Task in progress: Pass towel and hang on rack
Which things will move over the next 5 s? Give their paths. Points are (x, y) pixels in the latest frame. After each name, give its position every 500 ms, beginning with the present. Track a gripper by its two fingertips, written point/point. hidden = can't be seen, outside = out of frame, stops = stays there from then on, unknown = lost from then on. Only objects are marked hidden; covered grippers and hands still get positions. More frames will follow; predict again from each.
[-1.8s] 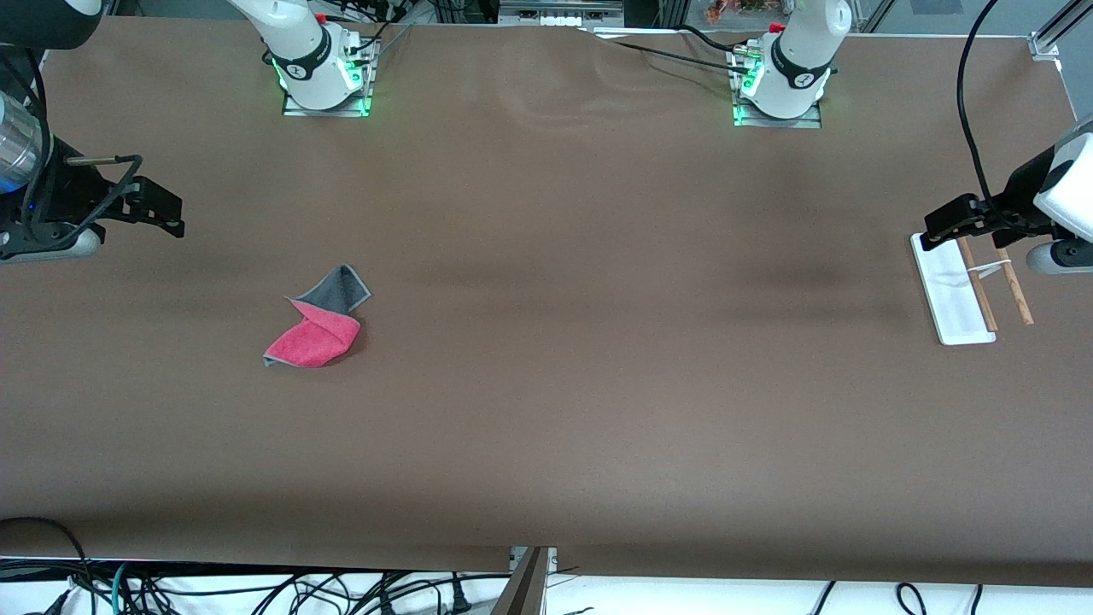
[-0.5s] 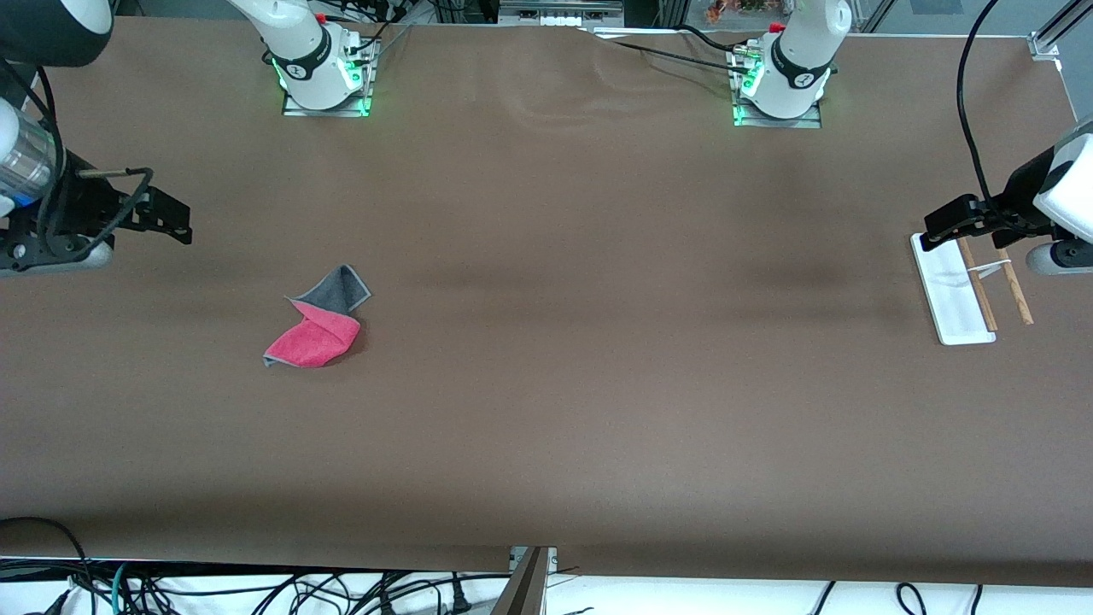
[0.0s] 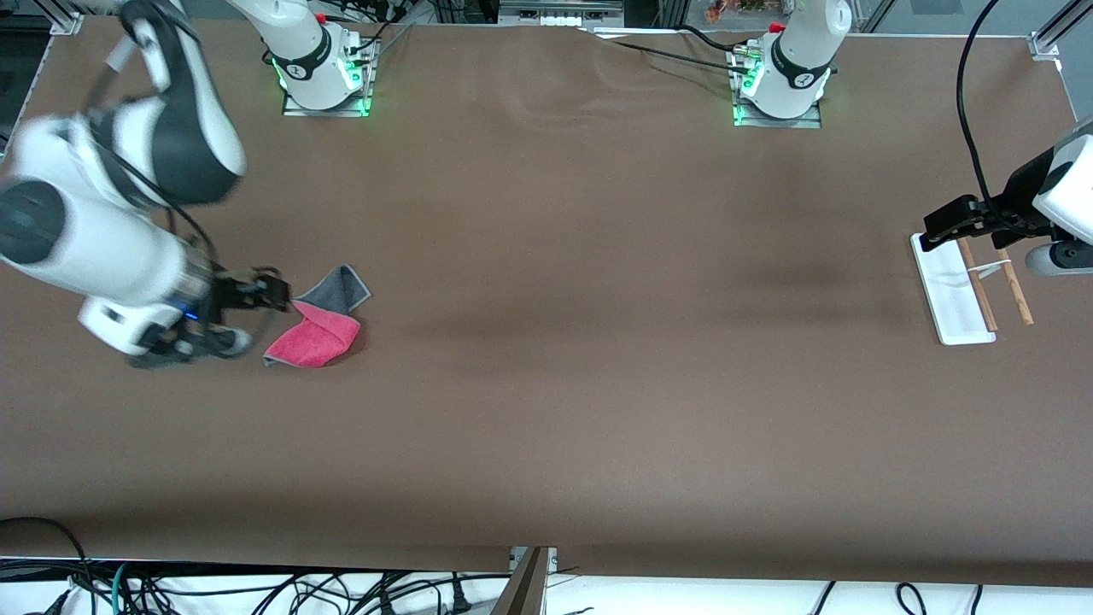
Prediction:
pink and grey towel: (323, 321) (323, 321) (323, 321) (324, 321) (328, 322) (337, 334) (378, 358) (467, 357) (552, 327) (608, 299) (617, 297)
robot's left gripper: (925, 244)/(990, 241) (924, 244)/(990, 241) (924, 244)/(990, 241) (924, 244)/(990, 241) (924, 244)/(990, 241) (924, 244)/(990, 241) (919, 249)/(983, 246) (900, 246)/(961, 243) (873, 238)/(923, 252) (820, 235)/(845, 266) (717, 238)/(738, 277)
robot's right gripper: (218, 315)/(277, 304) (315, 359)/(363, 346) (327, 347)/(371, 336) (319, 334)/(363, 324) (330, 332)/(356, 326) (343, 341)/(344, 341) (354, 356)/(356, 355) (453, 336)/(455, 336) (550, 301)/(551, 301) (612, 271)/(614, 271) (623, 270)/(625, 270)

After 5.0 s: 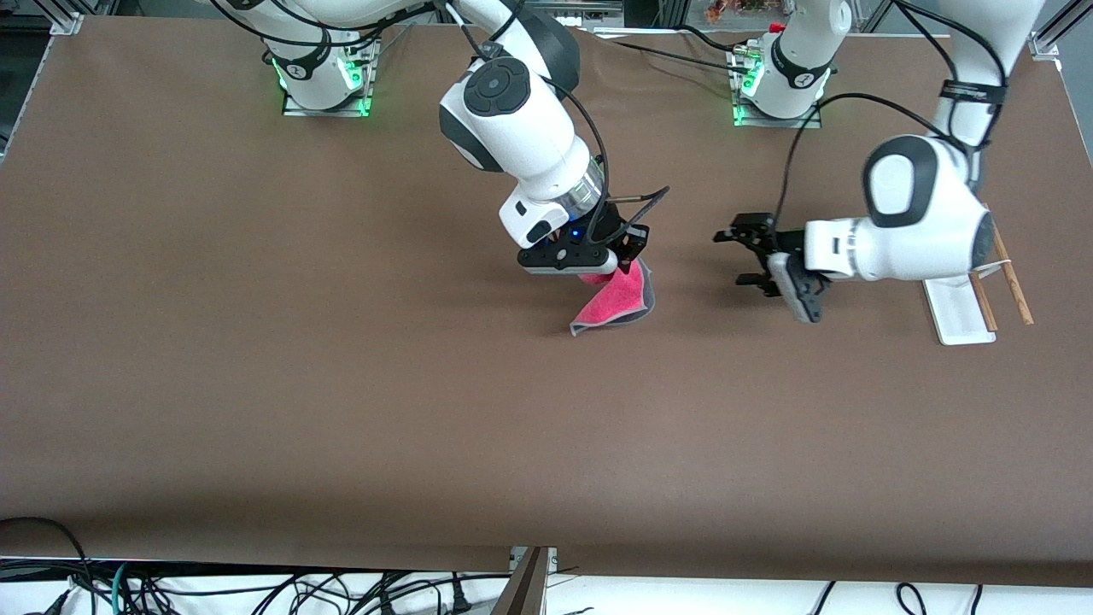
pink and grey towel: (617, 297) (619, 297) (616, 297) (613, 298) (620, 305) (650, 313) (752, 313) (882, 293) (965, 272) (993, 261) (993, 261)
robot's left gripper: (718, 238)/(739, 277) (646, 235)/(671, 277) (619, 246)/(646, 286) (624, 271)/(636, 294) (635, 291)/(636, 292) (658, 299)/(659, 300) (767, 301)/(767, 302) (901, 281)/(902, 282) (988, 254)/(989, 256) (1017, 243)/(1017, 245) (1025, 242)/(1026, 244)
robot's right gripper: (623, 270)/(625, 270) (626, 270)/(628, 270) (627, 270)/(628, 270) (627, 270)/(628, 270) (626, 271)/(627, 271) (594, 289)/(623, 289) (423, 341)/(481, 338) (229, 355)/(290, 353) (115, 314)/(181, 314) (102, 246)/(172, 246) (93, 228)/(164, 228)

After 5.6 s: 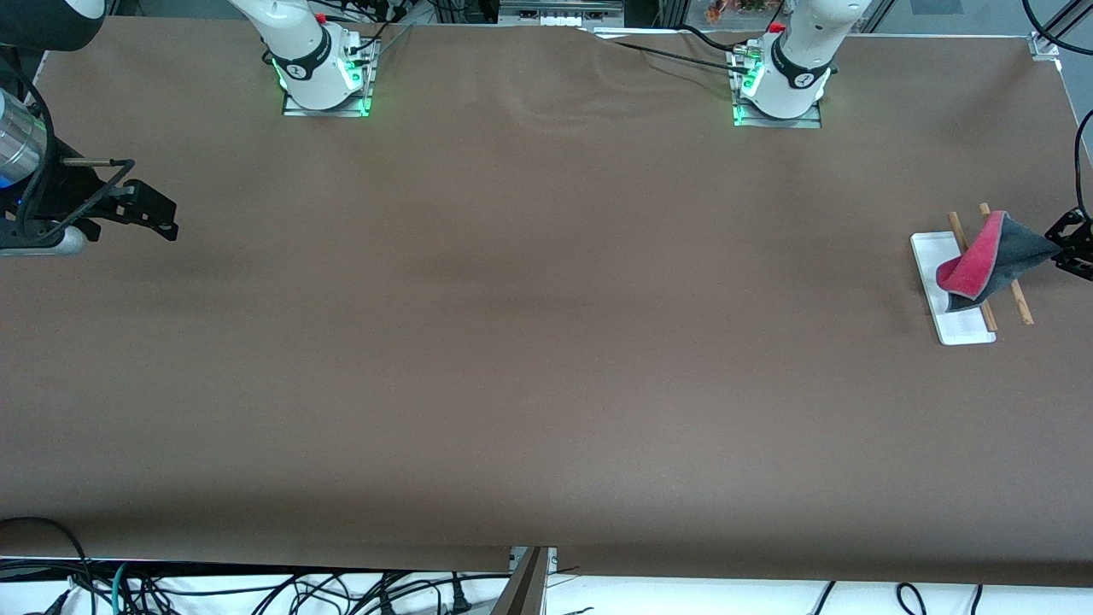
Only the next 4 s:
robot's left gripper: (1025, 251)/(1026, 253) (1032, 245)/(1039, 263) (1074, 230)/outside outside (1088, 270)/outside (1012, 275)/(1066, 308) (953, 257)/(1016, 277) (912, 235)/(979, 242) (908, 228)/(972, 228)

